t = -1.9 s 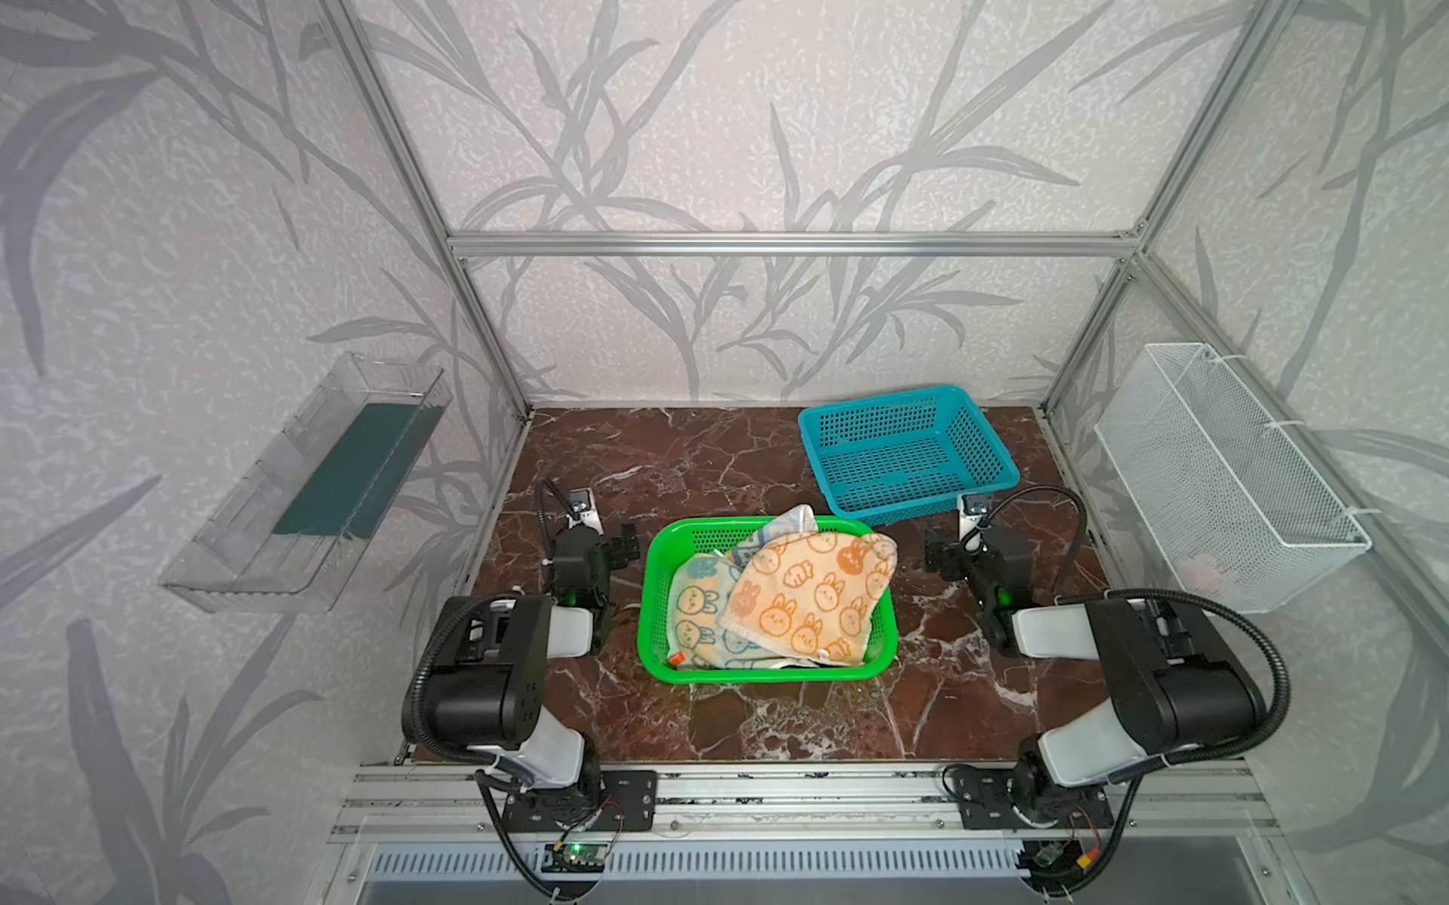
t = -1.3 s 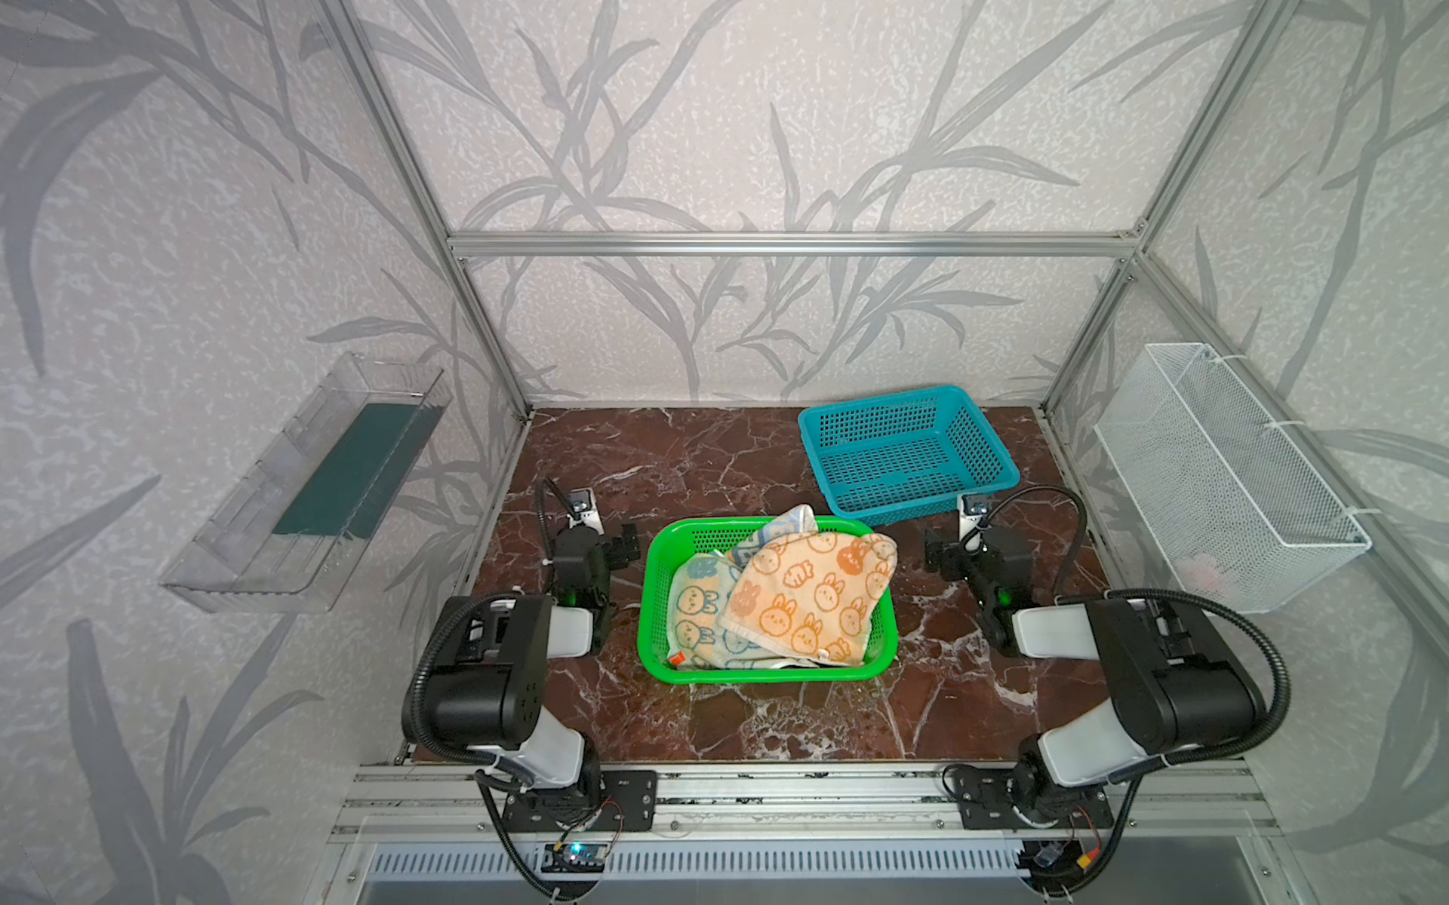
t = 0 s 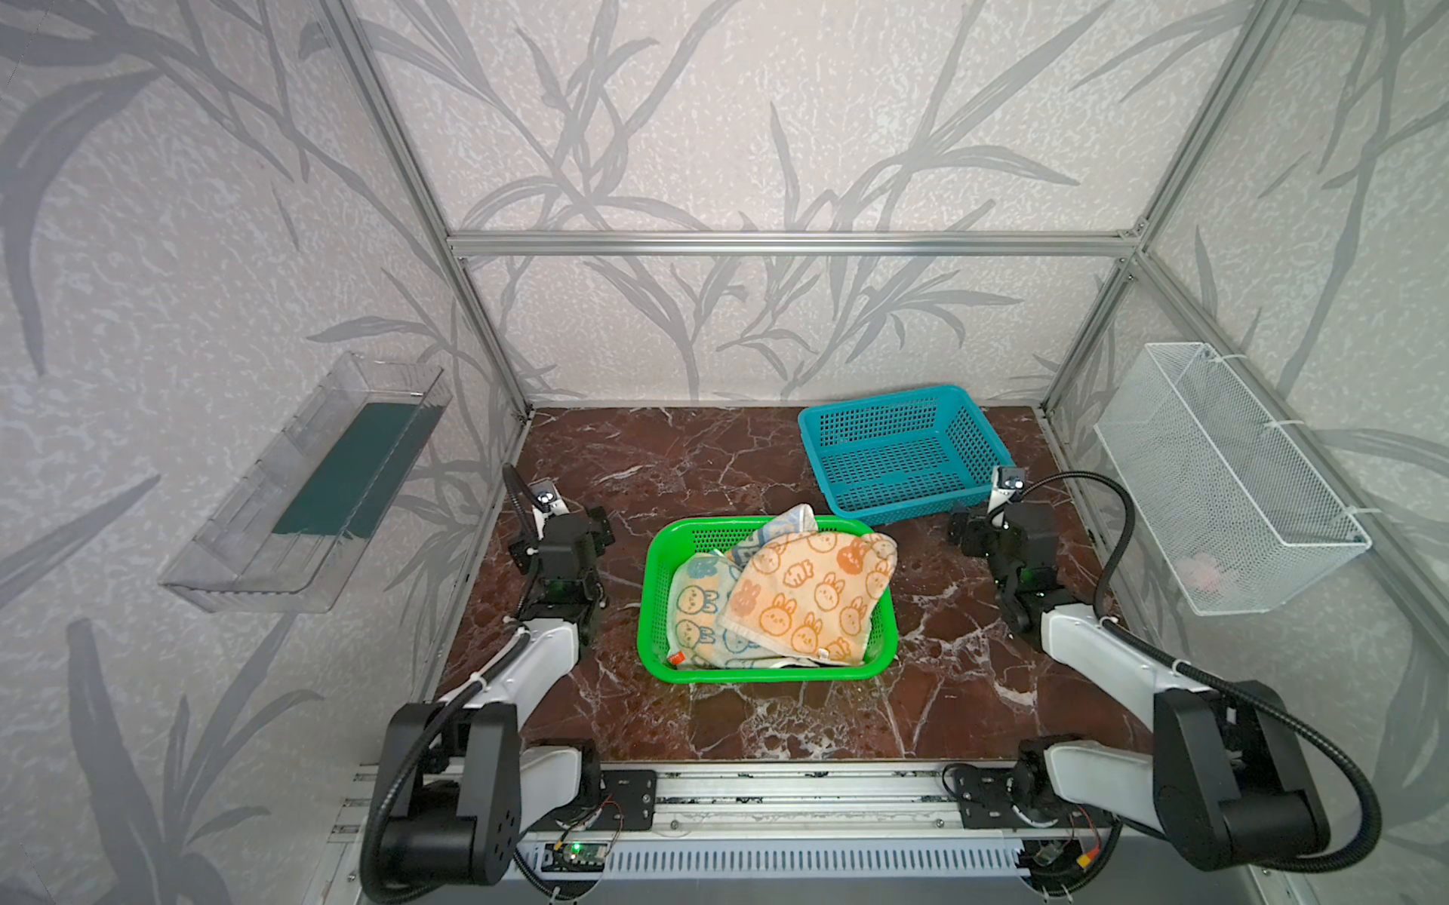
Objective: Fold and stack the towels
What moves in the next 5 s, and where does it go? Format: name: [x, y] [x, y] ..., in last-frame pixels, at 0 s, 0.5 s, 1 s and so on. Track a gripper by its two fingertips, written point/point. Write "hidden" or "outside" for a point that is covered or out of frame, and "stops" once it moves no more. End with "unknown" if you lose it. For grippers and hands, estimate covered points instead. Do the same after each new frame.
teal plastic basket: [906, 450] [906, 450] [906, 450] [903, 449] [894, 443] [893, 442] [892, 441] [888, 441] [855, 440] [795, 446] [731, 450]
robot's left gripper: [525, 528]/[584, 506] [531, 566]/[584, 528] [594, 588]/[644, 553] [613, 574]/[665, 543] [620, 573]/[672, 545] [621, 549]/[674, 523] [655, 505]/[706, 482] [665, 511]/[716, 491] [660, 507]/[713, 488] [640, 509]/[692, 487] [613, 528]/[661, 496]
robot's right gripper: [957, 504]/[1018, 508] [907, 536]/[963, 538] [900, 540]/[955, 551] [938, 494]/[982, 516] [918, 489]/[947, 511] [934, 458]/[975, 478] [954, 449]/[1003, 455] [961, 452]/[992, 454] [933, 474]/[950, 474] [886, 470]/[901, 469] [816, 468]/[830, 468]

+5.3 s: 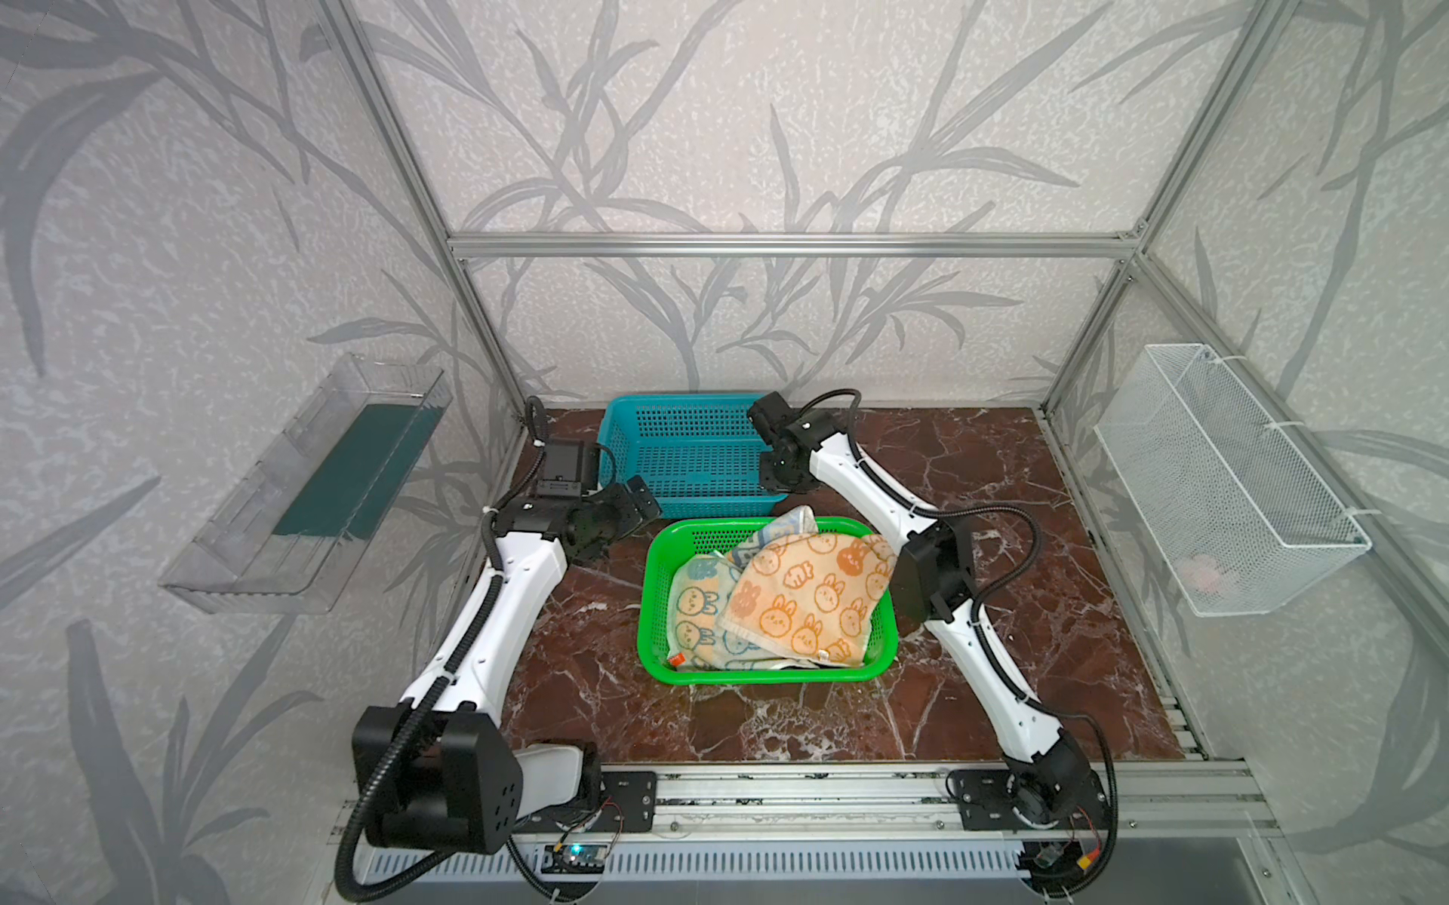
teal plastic basket: [693, 452] [679, 457] [675, 457] [675, 457] [672, 456] [665, 451] [632, 450] [588, 455] [569, 457] stops
robot's left gripper: [608, 537]/[655, 503] [604, 519]/[651, 484] [656, 463]/[710, 445] [720, 441]/[773, 444] [758, 466]/[792, 471] [758, 468]/[770, 470] [724, 463]/[732, 463] [673, 465]/[681, 466] [661, 464]/[669, 466] [646, 454]/[688, 460] [675, 440]/[727, 450]
robot's right gripper: [775, 483]/[789, 484] [747, 475]/[782, 474] [820, 428]/[874, 433] [917, 474]/[973, 487] [920, 493]/[975, 506] [916, 492]/[968, 505] [912, 491]/[964, 505] [888, 497]/[939, 508] [871, 500]/[923, 508] [870, 514]/[923, 521] [865, 569]/[913, 567]

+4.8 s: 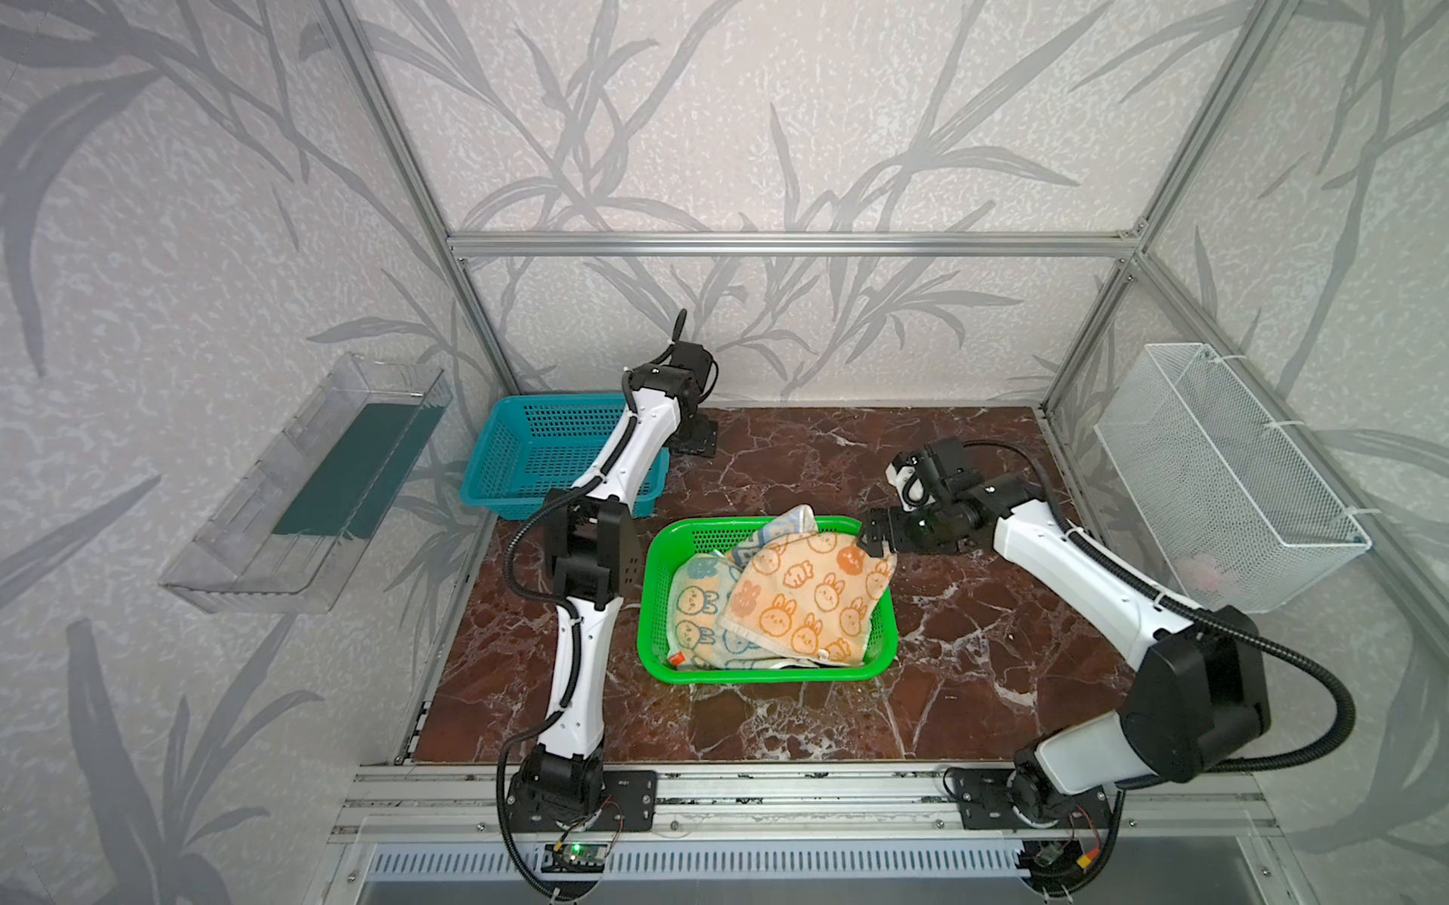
green plastic basket: [768, 600] [768, 600] [790, 591] [826, 558] [835, 550] [834, 559] [838, 556] [857, 556] [863, 557] [866, 557] [876, 557]
orange patterned towel: [811, 595] [811, 595] [824, 579] [858, 538] [867, 525] [867, 527] [864, 517] [873, 514] [876, 514] stops
cream towel with blue pattern: [738, 613] [738, 613] [756, 606] [796, 578] [806, 570] [811, 582] [826, 583] [853, 585] [860, 586] [863, 585] [872, 584]
grey and white towel: [779, 561] [779, 561] [792, 550] [819, 521] [826, 514] [825, 521] [824, 526] [832, 529] [835, 529] [839, 529] [849, 529]
robot's left gripper: [652, 443]/[703, 450] [698, 447]/[753, 459] [686, 507]/[744, 517] [703, 498]/[760, 505] [736, 495]/[789, 501] [747, 511]/[798, 514] [758, 529]/[809, 527] [791, 533]/[842, 529] [723, 480]/[775, 467] [667, 505]/[718, 486] [659, 512]/[709, 492]
robot's right gripper: [860, 541]/[912, 541] [873, 582]/[906, 580] [883, 554]/[899, 551] [903, 472]/[951, 464] [911, 545]/[970, 562] [886, 578]/[938, 602] [896, 549]/[927, 562] [918, 495]/[972, 512] [860, 504]/[917, 514] [772, 530]/[818, 535] [784, 538]/[808, 538]

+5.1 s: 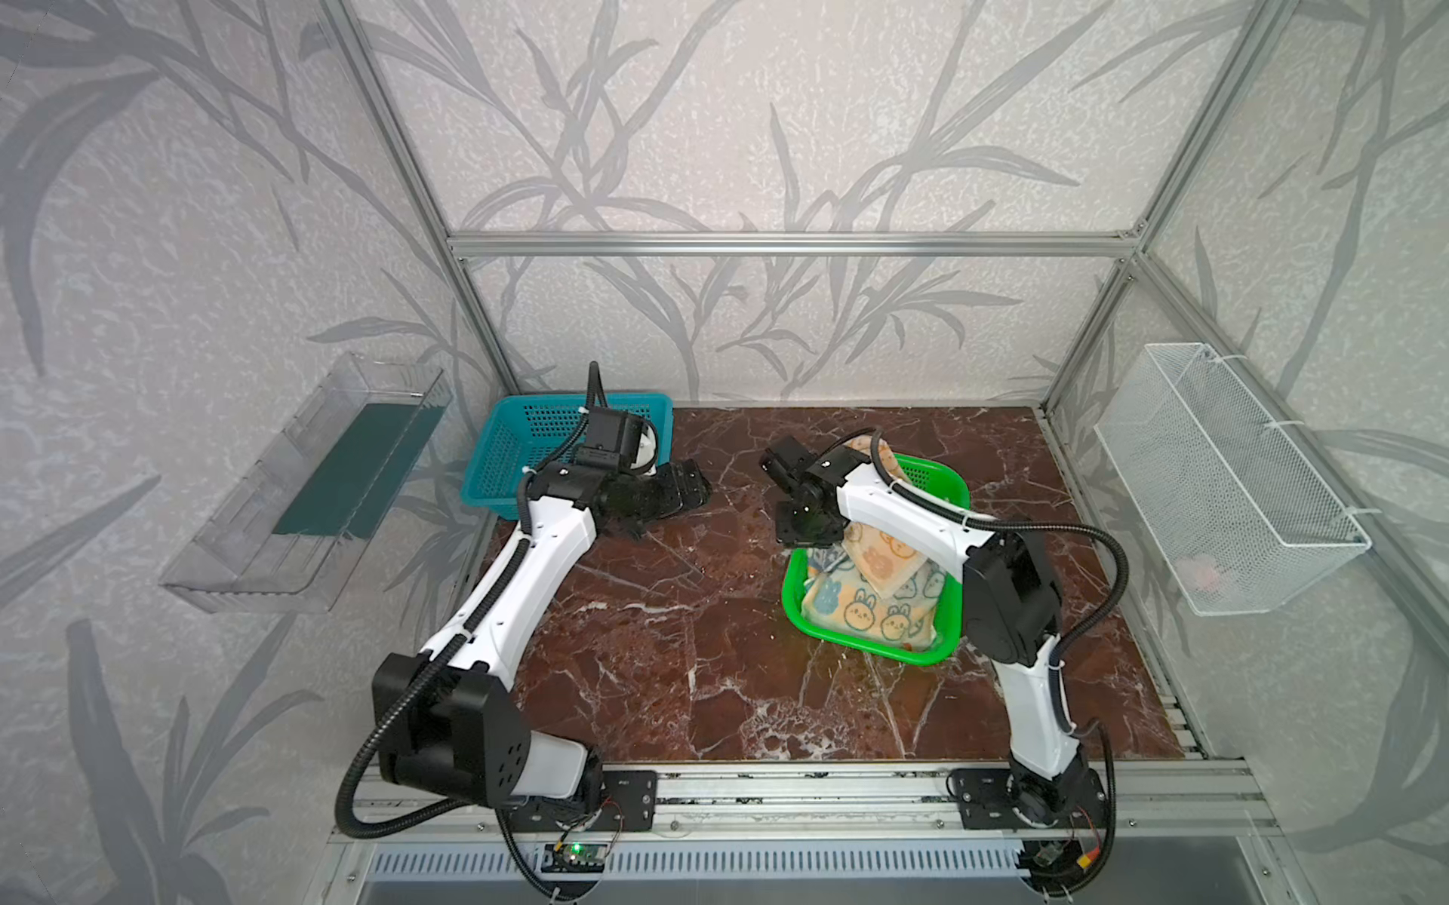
green plastic basket: [878, 557] [943, 525] [1007, 493] stops
orange patterned towel: [888, 514] [937, 486] [987, 459] [983, 457] [983, 457] [983, 457] [981, 455] [975, 448] [894, 449] [847, 510] [835, 563]
cream towel with blue pattern: [874, 584] [943, 548] [1012, 511] stops
grey and white towel: [851, 529] [908, 505] [964, 480] stops
robot's left gripper: [661, 511]/[710, 490] [693, 509]/[744, 494] [730, 491]/[783, 482] [760, 487]/[815, 485] [769, 493]/[825, 498] [811, 479]/[867, 501] [827, 464]/[878, 494] [808, 461]/[862, 487] [738, 473]/[805, 483] [682, 521]/[750, 521] [671, 562]/[736, 556]
robot's right gripper: [794, 539]/[811, 539] [894, 531]/[904, 530] [939, 502]/[947, 499] [937, 504]/[948, 500] [926, 484]/[981, 478] [966, 475]/[1021, 479] [971, 489]/[979, 491] [975, 467]/[977, 467] [895, 382]/[898, 381] [836, 503]/[839, 503] [781, 556]/[784, 555]

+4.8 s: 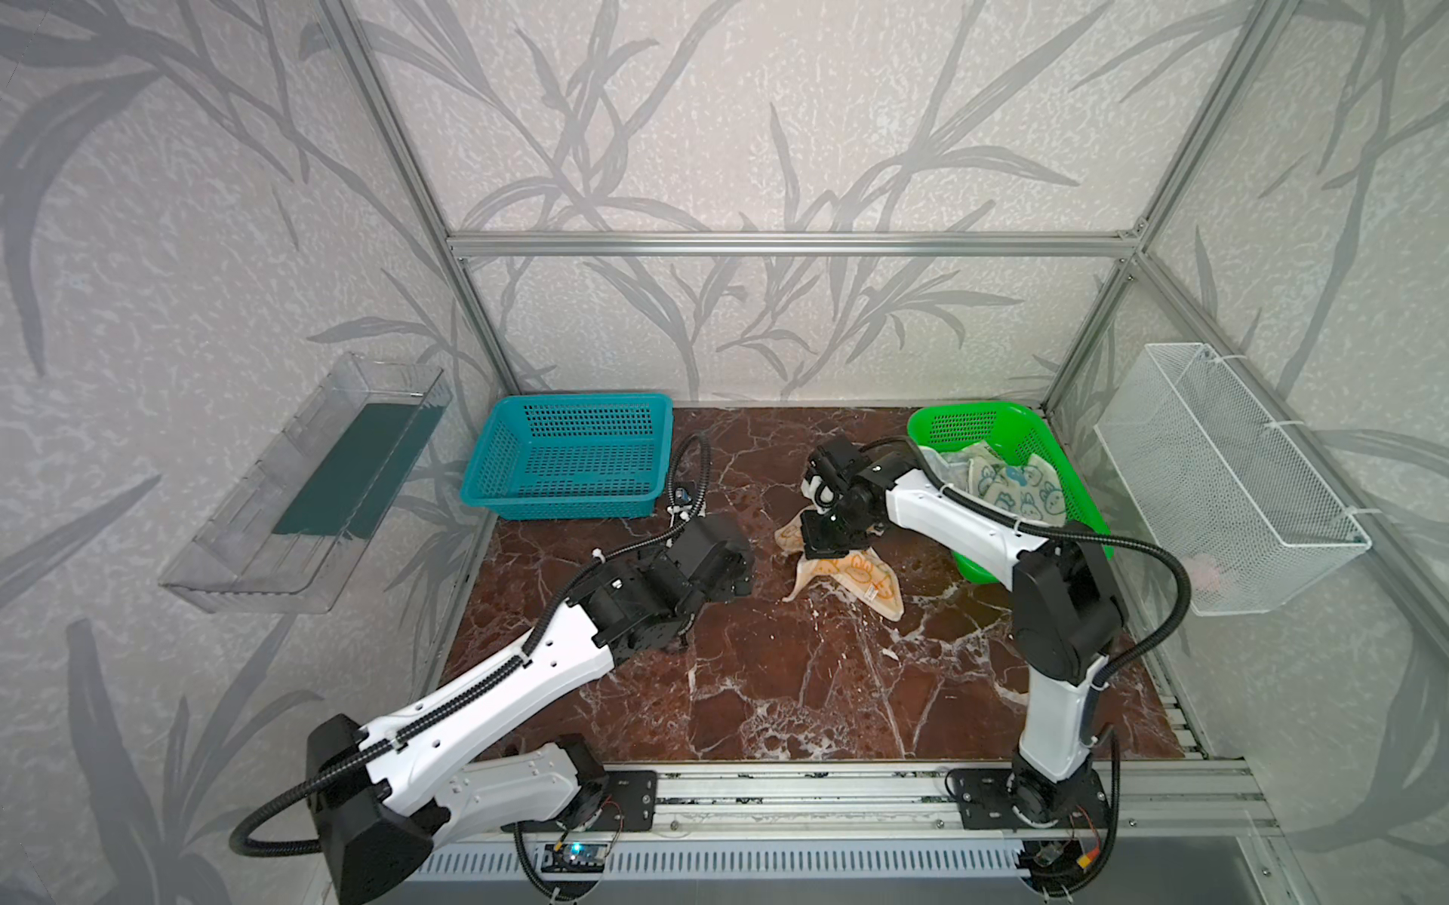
orange patterned towel: [842, 566] [822, 559] [826, 544] [828, 539] [829, 538] [829, 538] [829, 538] [830, 537] [827, 524] [817, 504] [793, 490]
robot's left gripper: [675, 556]/[739, 553] [663, 576]/[727, 569] [698, 595]/[758, 588] [730, 612]/[787, 606] [732, 616]/[789, 610] [735, 624]/[790, 619] [754, 613]/[797, 612] [764, 608]/[786, 609] [770, 609]/[771, 609] [737, 470]/[737, 470] [725, 429]/[726, 429]
robot's right gripper: [806, 556]/[808, 556] [755, 541]/[782, 537] [840, 577]/[888, 569] [863, 624]/[897, 621] [855, 615]/[878, 614] [863, 612]/[867, 612] [863, 612]/[866, 612] [863, 615]/[865, 615] [867, 611]/[870, 611] [874, 484]/[877, 484] [891, 445]/[894, 445]

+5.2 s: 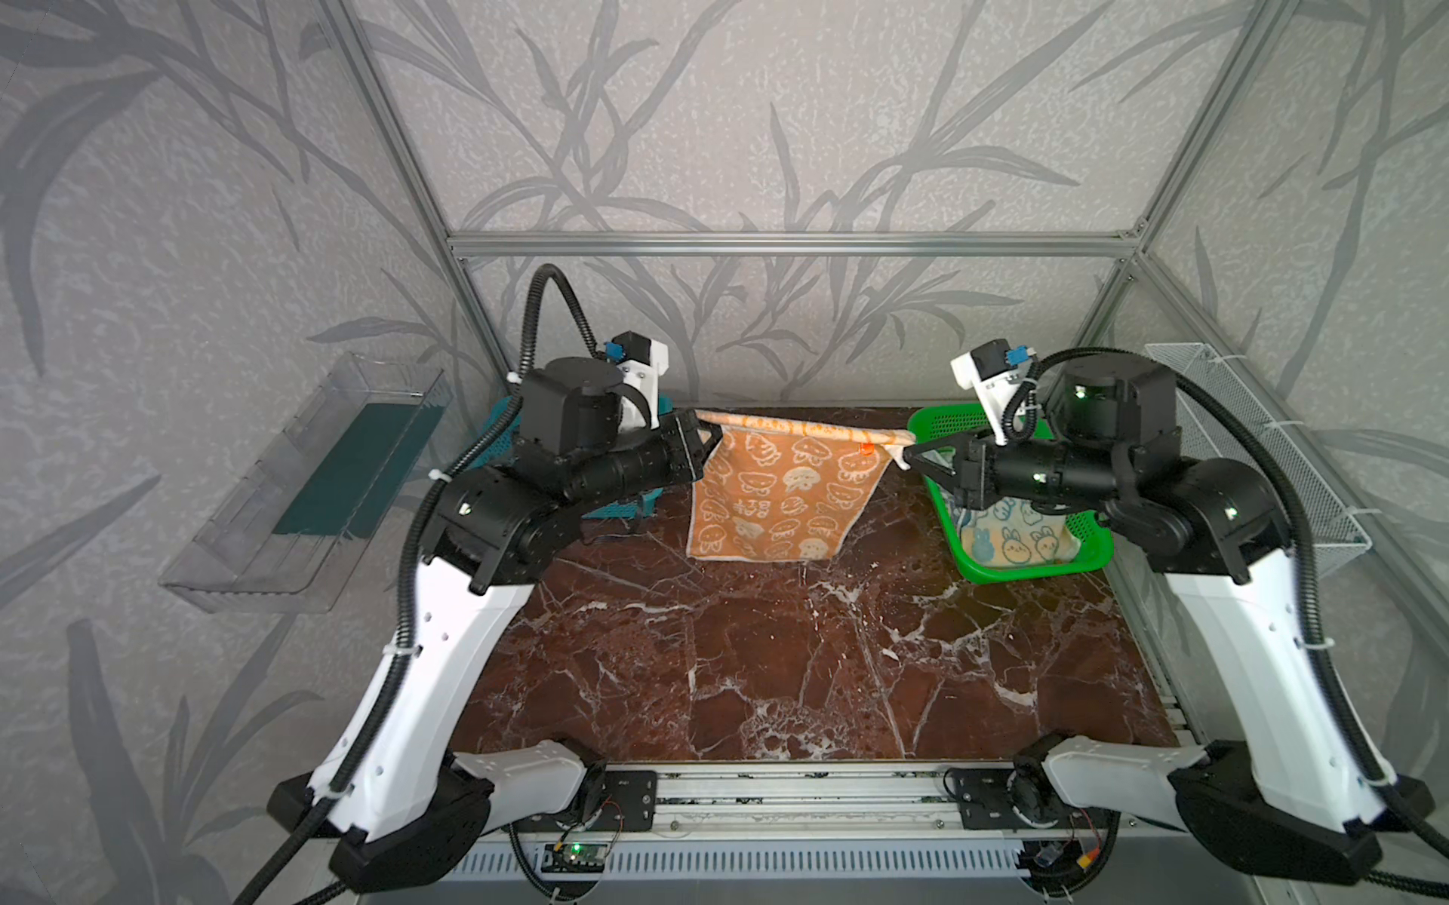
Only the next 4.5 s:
orange patterned towel: [783, 484] [787, 514] [785, 526] [784, 521] [787, 536] [791, 543] [792, 550] stops
robot's left gripper: [713, 429]/[714, 428] [717, 411]/[717, 411] [741, 438]/[742, 437] [727, 501]/[727, 500] [729, 553]/[730, 553] [736, 564]/[736, 564] [736, 591]/[736, 591] [738, 589]/[739, 588] [737, 593]/[745, 589] [728, 606]/[745, 598]
robot's right gripper: [910, 452]/[912, 451] [891, 419]/[893, 419] [860, 422]/[862, 422] [848, 509]/[850, 509] [854, 546]/[856, 547] [862, 569]/[864, 569] [862, 588]/[864, 588] stops

